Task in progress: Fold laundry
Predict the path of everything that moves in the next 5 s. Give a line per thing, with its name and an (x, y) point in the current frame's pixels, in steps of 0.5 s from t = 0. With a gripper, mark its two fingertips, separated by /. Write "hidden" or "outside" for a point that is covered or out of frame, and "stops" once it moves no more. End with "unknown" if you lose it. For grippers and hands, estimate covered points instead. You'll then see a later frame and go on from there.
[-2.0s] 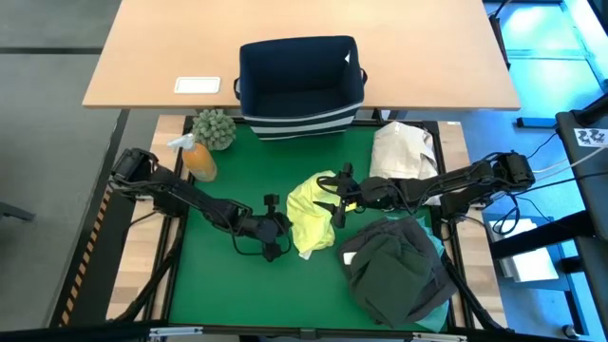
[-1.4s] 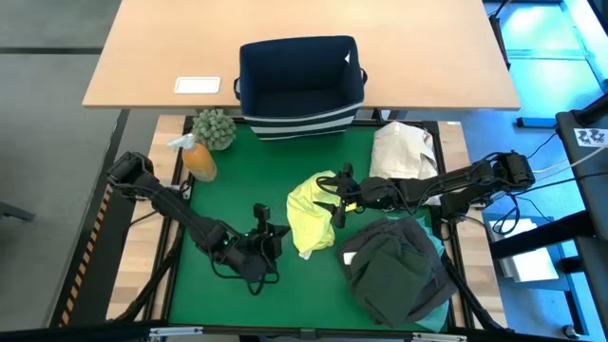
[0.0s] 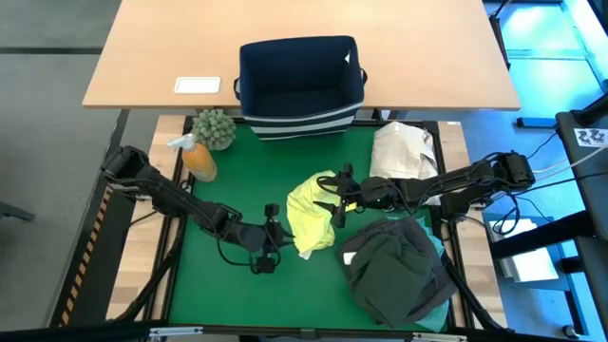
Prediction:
yellow shirt: (314, 212) (314, 212) (314, 212) (315, 212) (315, 212) (315, 213) (314, 219) (313, 224) (295, 231) stops
robot's left gripper: (295, 239)/(294, 243) (296, 230)/(295, 242) (300, 232)/(300, 244) (300, 235)/(299, 246) (304, 232)/(304, 247) (303, 234)/(303, 239) (302, 236)/(302, 236) (289, 222)/(289, 222) (285, 185)/(285, 185) (286, 182)/(286, 182) (285, 181)/(288, 191)
robot's right gripper: (313, 201)/(317, 183) (313, 201)/(317, 183) (313, 201)/(317, 183) (313, 201)/(317, 183) (313, 201)/(317, 183) (313, 201)/(317, 183) (318, 202)/(320, 182) (323, 221)/(322, 199) (323, 220)/(321, 197) (319, 218)/(319, 196) (319, 216)/(319, 194)

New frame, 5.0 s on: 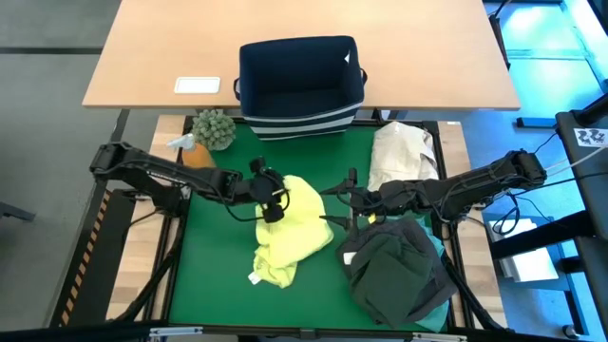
yellow shirt: (291, 229) (291, 229) (291, 230) (291, 230) (291, 230) (291, 227) (299, 199) stops
robot's left gripper: (285, 181)/(288, 191) (290, 178)/(293, 190) (283, 202)/(287, 214) (277, 220)/(280, 231) (274, 249)/(275, 260) (283, 231)/(285, 242) (297, 187)/(302, 197) (282, 220)/(285, 231) (277, 223)/(281, 233) stops
robot's right gripper: (319, 216)/(319, 194) (319, 217)/(320, 195) (319, 218)/(320, 196) (309, 222)/(310, 200) (311, 239)/(308, 218) (309, 244)/(306, 224) (309, 244)/(306, 224) (309, 244)/(307, 225) (303, 240)/(302, 220) (303, 240)/(302, 221) (301, 236)/(301, 216)

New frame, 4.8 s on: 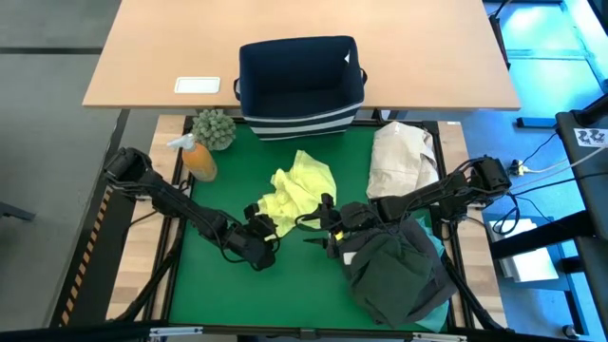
robot's left gripper: (278, 228)/(281, 239) (278, 225)/(281, 236) (262, 227)/(265, 238) (266, 232)/(269, 243) (270, 227)/(275, 237) (277, 241)/(277, 241) (271, 235)/(271, 235) (278, 233)/(278, 233) (289, 223)/(289, 224) (298, 206)/(298, 207) (299, 205)/(299, 205)
robot's right gripper: (303, 240)/(302, 221) (300, 230)/(301, 210) (300, 229)/(302, 209) (300, 229)/(302, 209) (300, 230)/(302, 210) (304, 229)/(307, 210) (314, 218)/(320, 200) (315, 215)/(321, 198) (293, 221)/(298, 201) stops

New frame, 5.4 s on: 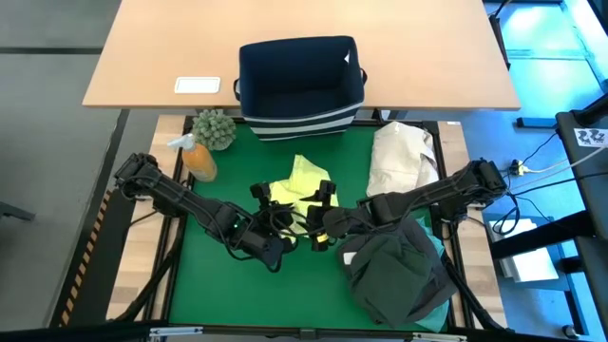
yellow shirt: (303, 195) (305, 196) (307, 196) (307, 197) (304, 197) (303, 198) (300, 200) (297, 204) (297, 214) stops
robot's left gripper: (293, 205)/(293, 205) (291, 209)/(291, 209) (308, 208)/(308, 208) (309, 208)/(309, 209) (299, 204)/(301, 210) (289, 235)/(290, 245) (281, 236)/(283, 245) (276, 217)/(279, 225) (266, 228)/(270, 237) (260, 231)/(265, 241) (278, 233)/(283, 245)
robot's right gripper: (296, 223)/(300, 201) (319, 220)/(328, 200) (297, 221)/(306, 202) (300, 212)/(306, 201) (300, 205)/(301, 204) (298, 200)/(299, 199) (293, 201)/(293, 200) (287, 204)/(287, 203) stops

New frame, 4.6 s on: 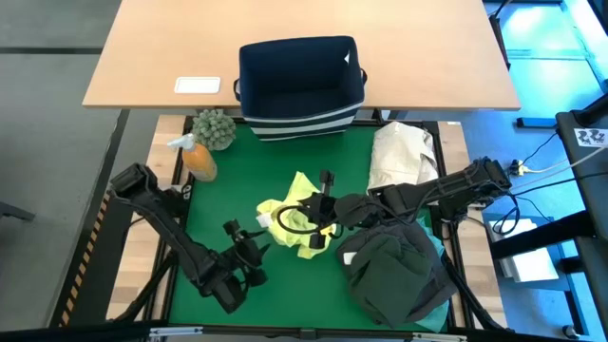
yellow shirt: (297, 217) (297, 217) (299, 217) (302, 217) (300, 218) (292, 226) (287, 232) stops
robot's left gripper: (265, 233)/(270, 244) (279, 231)/(284, 244) (285, 237)/(285, 237) (275, 226)/(275, 226) (269, 216)/(269, 216) (262, 242)/(262, 242) (252, 285)/(252, 285) (252, 310)/(252, 310) (260, 291)/(260, 291) (261, 286)/(261, 286) (260, 262)/(260, 262)
robot's right gripper: (290, 204)/(290, 204) (289, 206)/(289, 205) (296, 207)/(296, 205) (322, 196)/(323, 191) (332, 190)/(335, 179) (326, 206)/(327, 195) (315, 233)/(314, 221) (315, 239)/(313, 228) (303, 253)/(301, 242) (293, 249)/(291, 239) (302, 231)/(302, 230)

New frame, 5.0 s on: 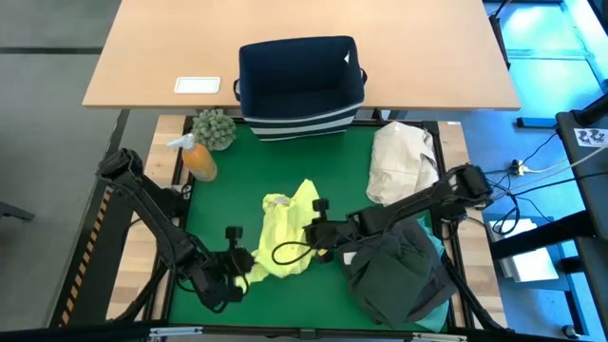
yellow shirt: (287, 234) (292, 211) (294, 199) (296, 190) (295, 180) (272, 151) (277, 149) (294, 189) (308, 228) (305, 229) (301, 229)
robot's left gripper: (260, 262)/(260, 262) (252, 213)/(252, 213) (229, 173)/(229, 173) (219, 146)/(219, 146) (207, 113)/(207, 113) (154, 66)/(154, 66) (182, 94)/(182, 94) (248, 194)/(248, 194) (247, 297)/(247, 297) (231, 335)/(231, 335) (257, 305)/(257, 305)
robot's right gripper: (302, 231)/(302, 230) (335, 197)/(335, 197) (375, 153)/(375, 153) (404, 122)/(404, 122) (401, 96)/(401, 96) (404, 71)/(404, 71) (408, 71)/(408, 71) (404, 122)/(404, 122) (385, 172)/(385, 172) (371, 194)/(371, 194) (375, 180)/(375, 180)

